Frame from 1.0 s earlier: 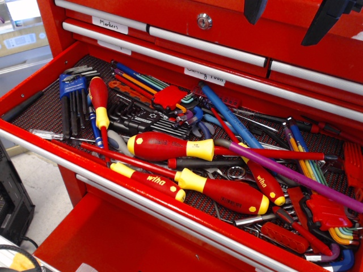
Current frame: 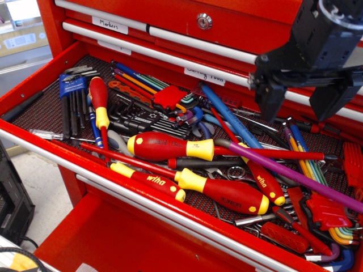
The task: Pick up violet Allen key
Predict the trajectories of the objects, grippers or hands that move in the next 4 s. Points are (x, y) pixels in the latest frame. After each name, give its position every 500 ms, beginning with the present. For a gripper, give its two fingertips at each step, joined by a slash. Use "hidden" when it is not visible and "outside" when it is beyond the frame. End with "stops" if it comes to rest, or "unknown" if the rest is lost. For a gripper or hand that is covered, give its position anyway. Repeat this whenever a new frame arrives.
violet Allen key: (294, 176) (294, 176) (294, 176) (294, 176) (294, 176) (294, 176) (291, 173) (279, 134) (268, 52)
black robot gripper: (268, 122)/(319, 121) (280, 155)/(321, 140) (275, 178)/(302, 160) (272, 183)/(294, 168) (268, 188)/(286, 175) (266, 190)/(280, 179) (269, 179)/(283, 170) (261, 137)/(275, 129) (250, 58)/(265, 49)

